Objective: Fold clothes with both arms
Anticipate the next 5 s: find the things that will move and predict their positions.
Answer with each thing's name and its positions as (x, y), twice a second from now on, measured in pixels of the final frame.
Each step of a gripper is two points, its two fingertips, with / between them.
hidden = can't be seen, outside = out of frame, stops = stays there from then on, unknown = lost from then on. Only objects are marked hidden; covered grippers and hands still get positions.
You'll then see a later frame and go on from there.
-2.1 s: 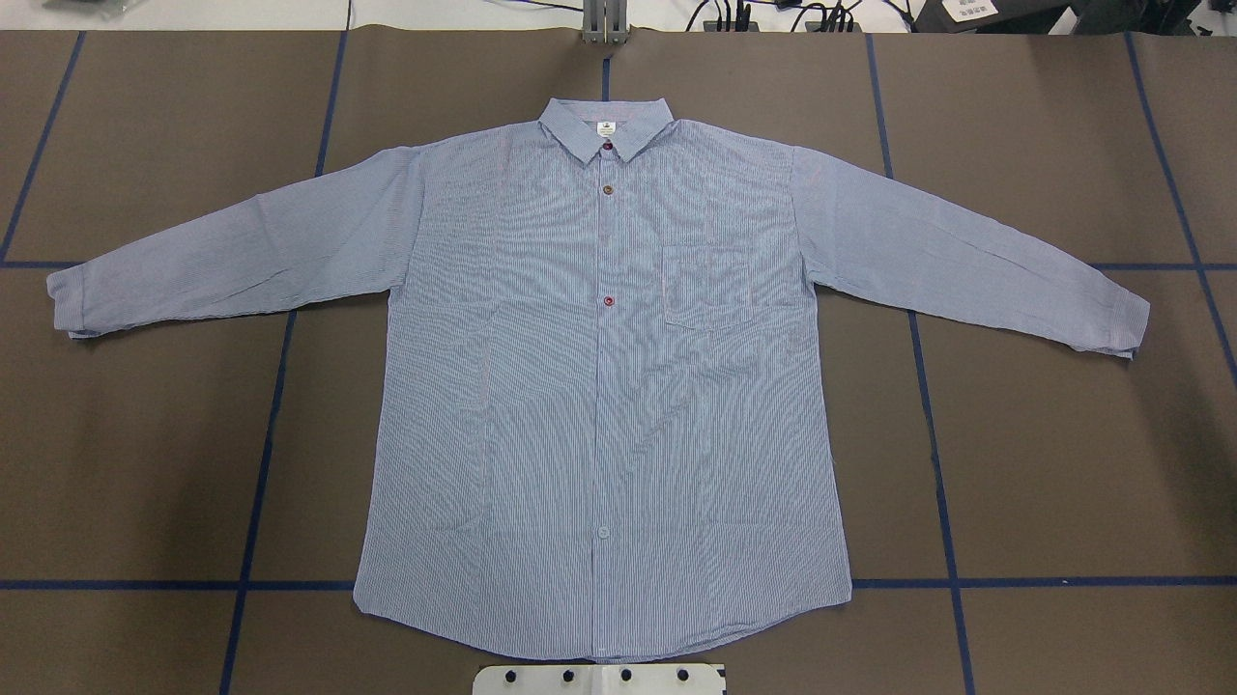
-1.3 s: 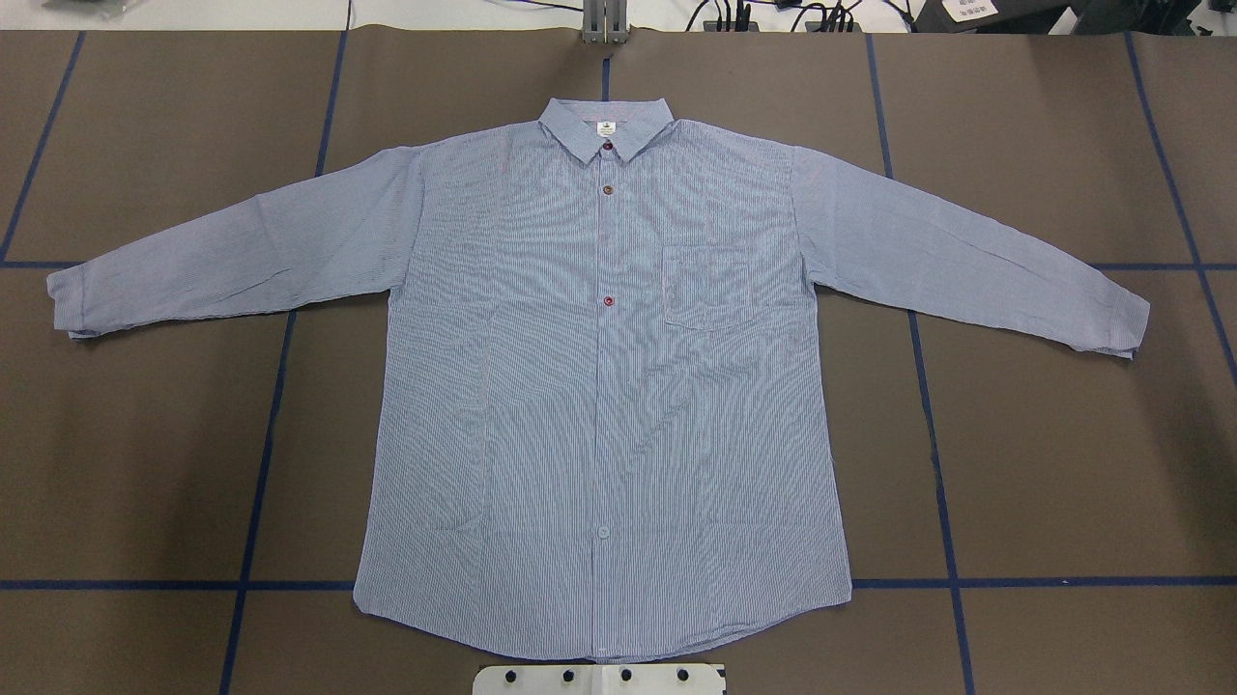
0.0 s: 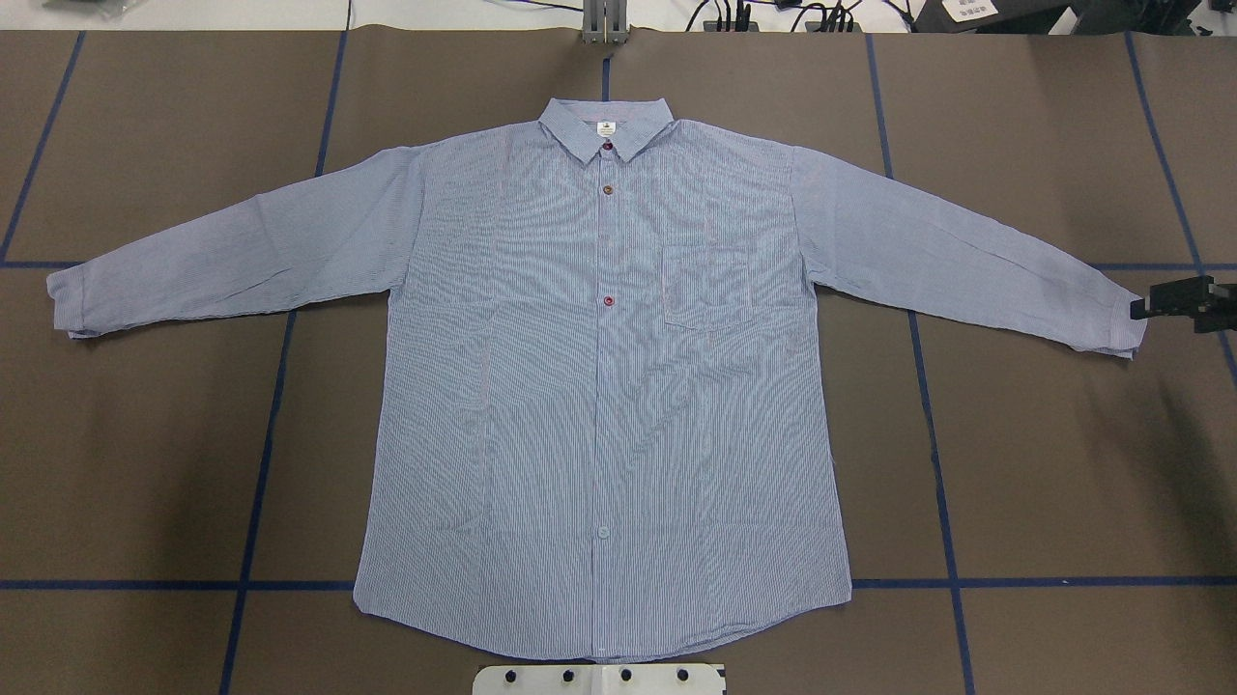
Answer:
blue striped shirt: (603, 371) (603, 371) (603, 371) (603, 371) (603, 371) (600, 371) (590, 372) (580, 373) (568, 375) stops
robot's right gripper: (1134, 312)/(1194, 324) (1122, 315)/(1175, 348) (1091, 312)/(1137, 353) (1094, 321)/(1139, 362) (1101, 331)/(1132, 360) (1111, 341)/(1113, 343) (1051, 282)/(1052, 284) (857, 217)/(859, 219) (660, 208)/(662, 210) (564, 215)/(566, 216) (525, 221)/(526, 223)

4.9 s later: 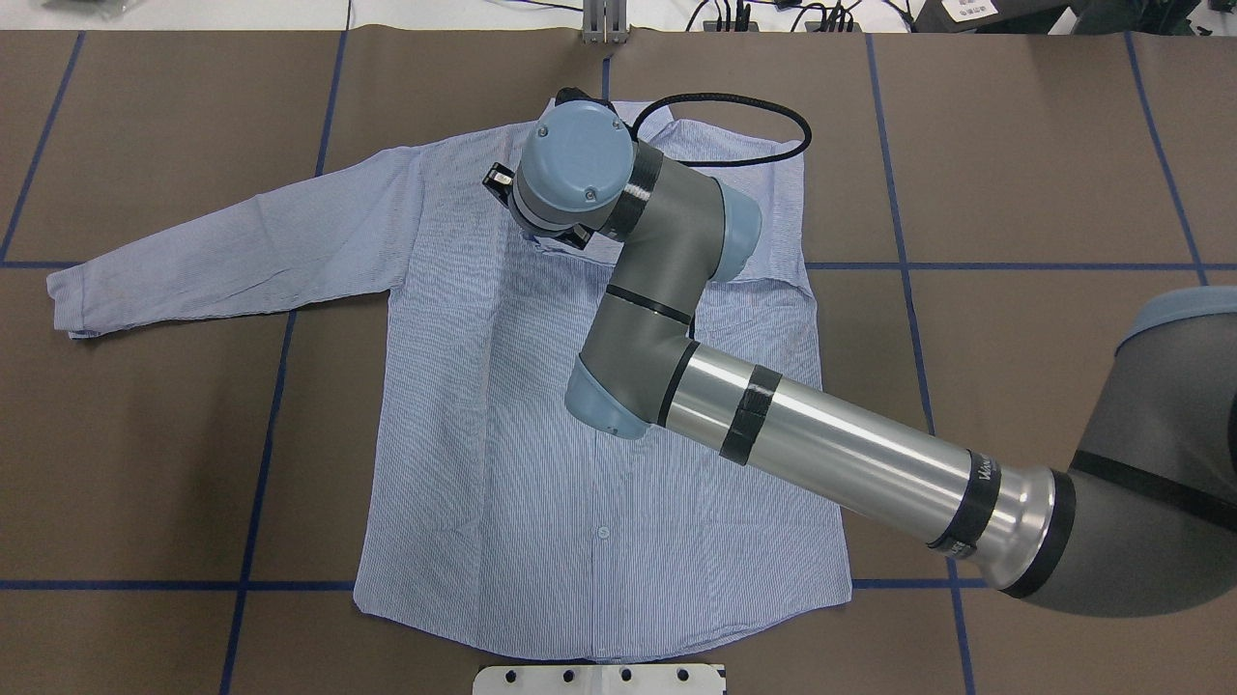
robot's left gripper: outside outside/(29, 210) (56, 218)/(118, 216) (27, 267)/(86, 252) (2, 305)/(55, 282) (38, 325)/(80, 303) (56, 335)/(93, 315) (57, 338)/(88, 322) (65, 337)/(78, 330) (87, 324)/(87, 323) (203, 265)/(203, 265)
robot's right gripper: (530, 220)/(532, 221) (504, 228)/(507, 230) (454, 201)/(505, 238) (573, 159)/(628, 208) (733, 198)/(788, 245) (774, 216)/(829, 263) (788, 223)/(844, 270) (789, 224)/(844, 271) (789, 223)/(844, 270) (798, 228)/(853, 275) (814, 232)/(870, 278)

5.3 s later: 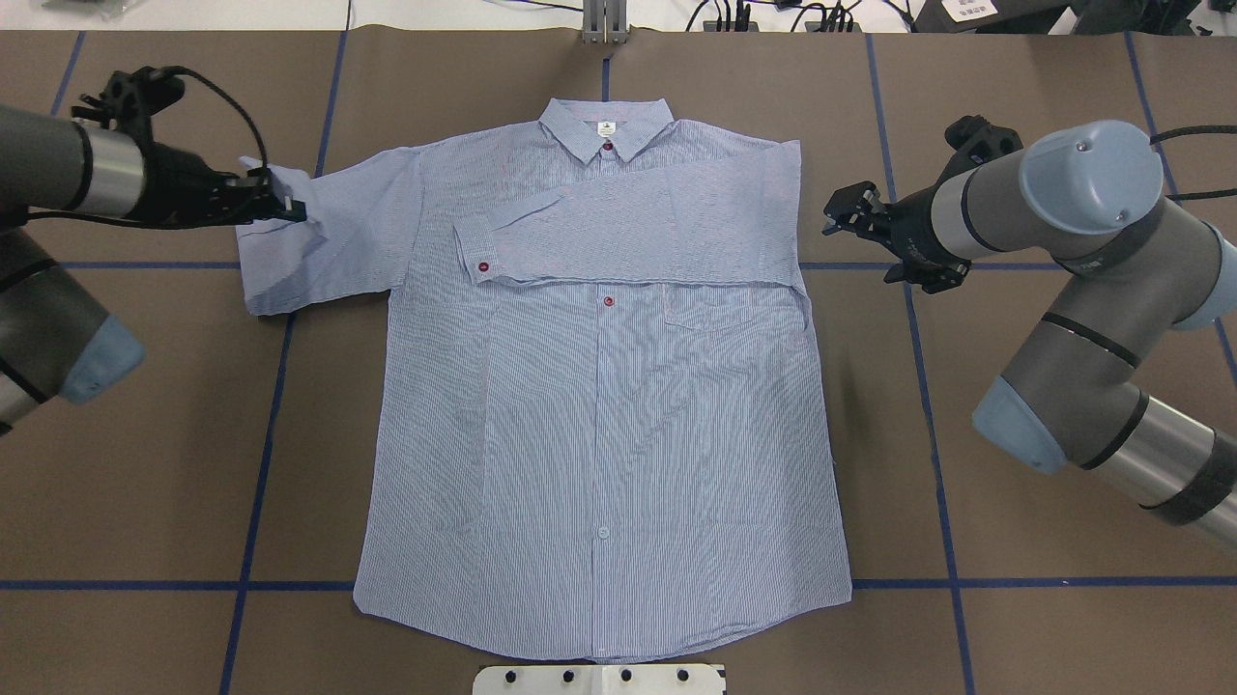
robot's left gripper: (314, 212)/(315, 212) (524, 166)/(524, 166) (642, 169)/(643, 169) (689, 224)/(693, 224) (707, 239)/(732, 235) (641, 252)/(690, 244) (533, 254)/(578, 244) (466, 257)/(507, 244) (459, 243)/(502, 228) stops
robot's right gripper: (830, 230)/(886, 274) (909, 228)/(968, 270) (962, 232)/(1024, 271) (984, 239)/(1046, 279) (1002, 249)/(1064, 289) (943, 279)/(1000, 327) (814, 409)/(870, 455) (780, 539)/(837, 586) (802, 563)/(852, 608) (819, 566)/(856, 600) (833, 574)/(854, 593)

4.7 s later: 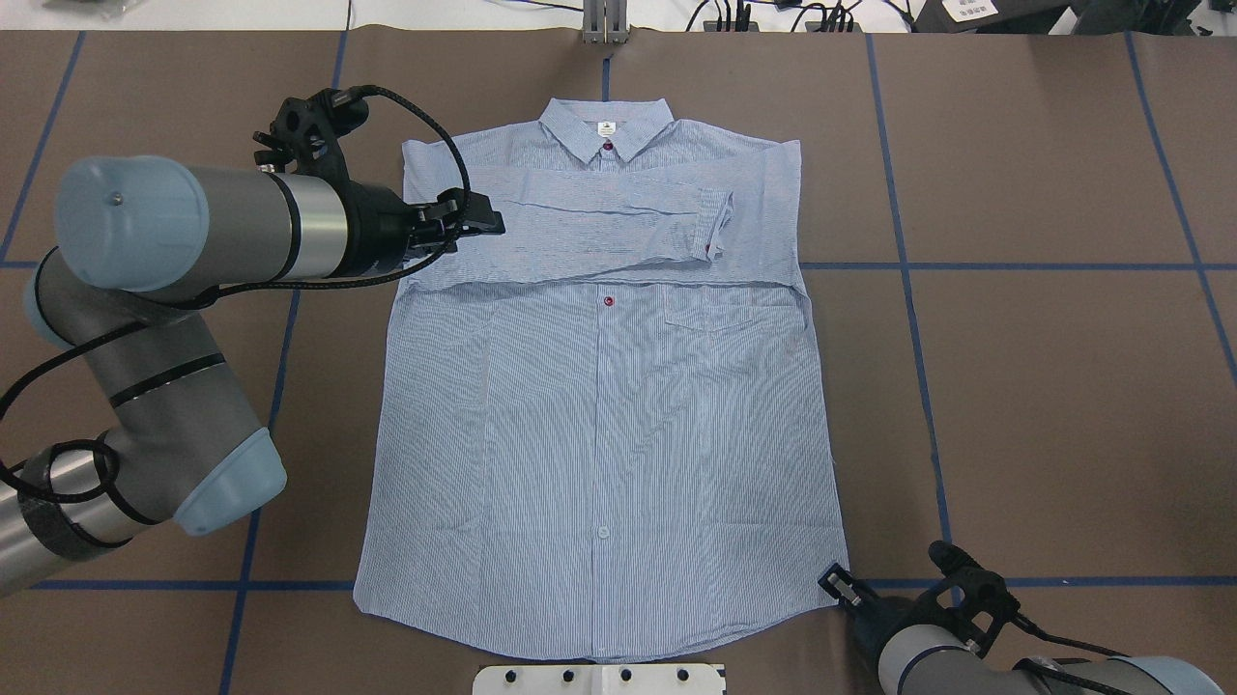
robot's left gripper: (458, 240)/(501, 223) (457, 241)/(501, 224) (457, 241)/(501, 224) (441, 246)/(486, 228) (365, 354)/(407, 327) (327, 558)/(369, 531) (328, 624)/(369, 597) (337, 609)/(374, 584) (351, 610)/(388, 588) (372, 597)/(377, 594) (379, 589)/(380, 588)
robot's right gripper: (831, 571)/(856, 594) (832, 578)/(853, 597) (830, 590)/(851, 609) (841, 600)/(841, 600) (843, 599)/(844, 600) (849, 603)/(849, 603) stops

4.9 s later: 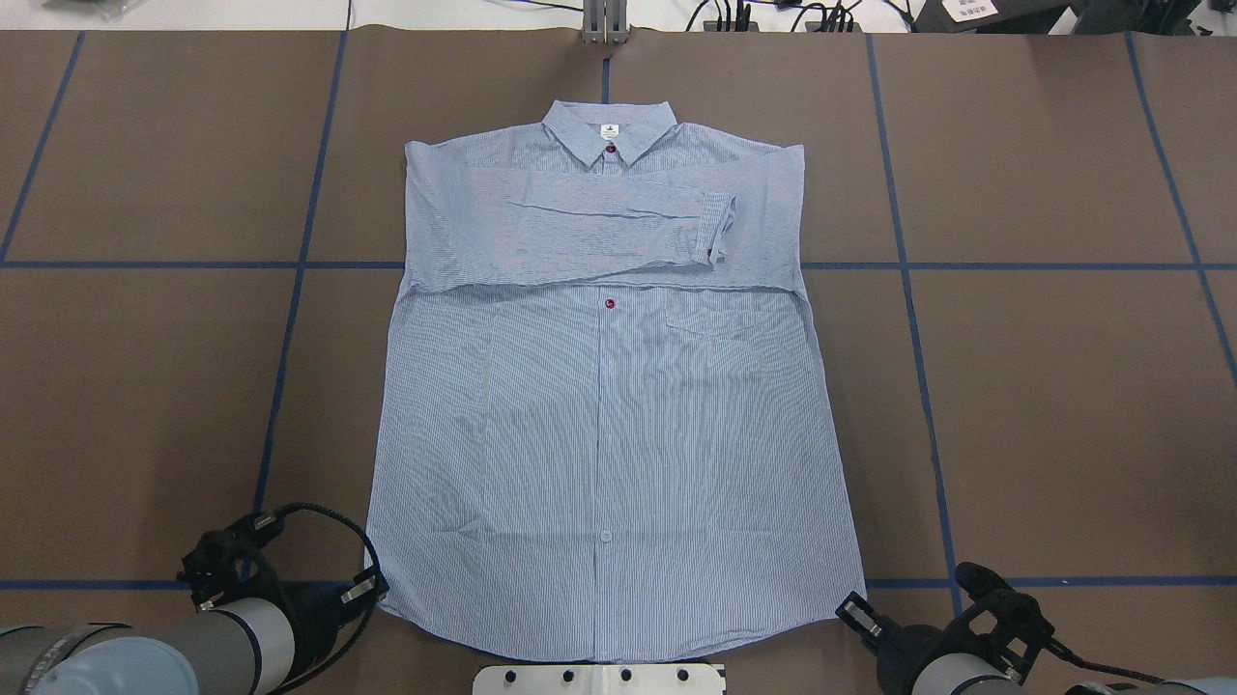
blue striped shirt: (609, 390) (609, 385) (609, 344) (609, 299) (608, 264) (608, 249) (608, 242) stops
robot's left gripper: (379, 590)/(380, 589) (380, 569)/(381, 568) (404, 433)/(405, 432) (407, 311)/(408, 310) (414, 211)/(414, 210) (401, 145)/(402, 144) (403, 128)/(404, 127) (413, 127)/(413, 126) (416, 129)/(416, 128) (421, 126)/(421, 125) (414, 124)/(424, 109)
robot's right gripper: (854, 612)/(854, 612) (848, 579)/(848, 579) (838, 476)/(838, 477) (833, 343)/(833, 344) (812, 256)/(812, 256) (838, 193)/(838, 193) (831, 166)/(831, 167) (818, 147)/(818, 147) (811, 138)/(811, 138) (795, 149)/(795, 150) (803, 149)/(803, 150)

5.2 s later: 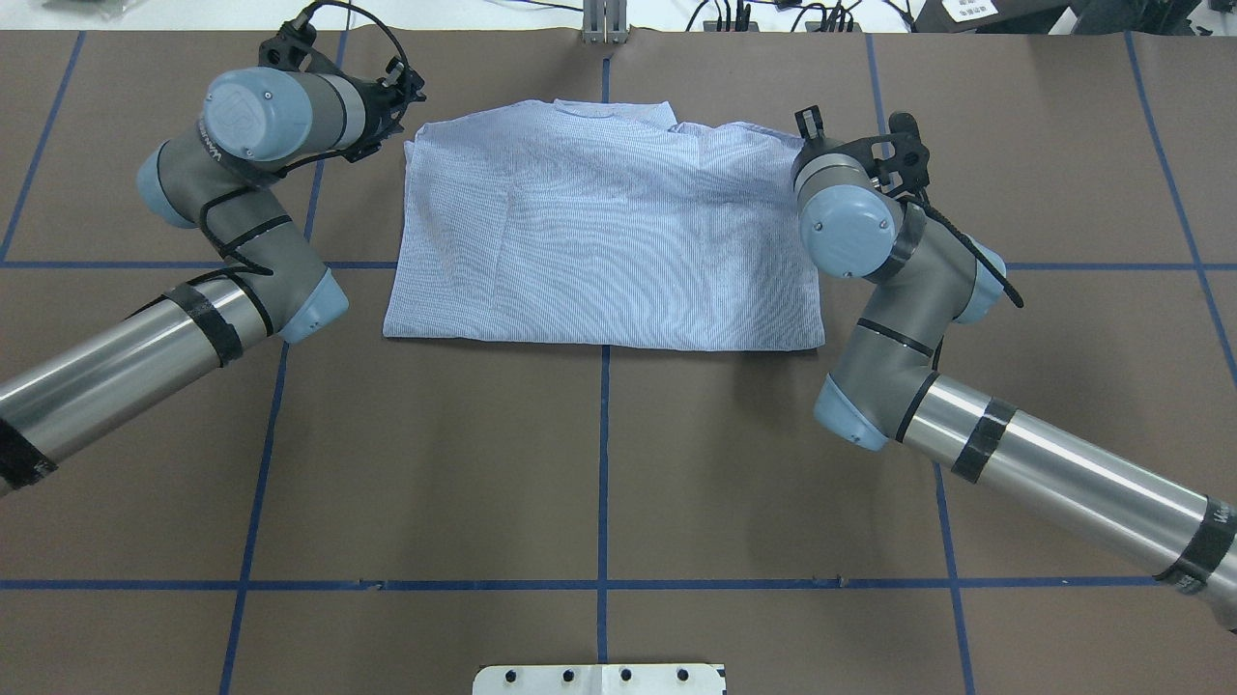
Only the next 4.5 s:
blue striped shirt: (605, 232) (605, 232) (605, 232) (605, 232) (605, 232) (605, 232) (605, 232) (636, 291) (673, 359) (709, 428)
robot's left gripper: (403, 121)/(419, 98) (363, 86)/(389, 53) (354, 83)/(380, 51) (354, 80)/(380, 46) (356, 76)/(383, 42) (357, 75)/(384, 41) (358, 75)/(384, 40) (357, 74)/(384, 39) (391, 96)/(418, 60) (426, 190)/(454, 155)
robot's right gripper: (813, 140)/(814, 143) (819, 79)/(828, 128) (790, 160)/(802, 213) (815, 277)/(833, 327) (805, 307)/(825, 354) (807, 313)/(827, 358) (809, 330)/(810, 333) (811, 314)/(812, 314) (837, 423)/(838, 424) (835, 644)/(836, 645)

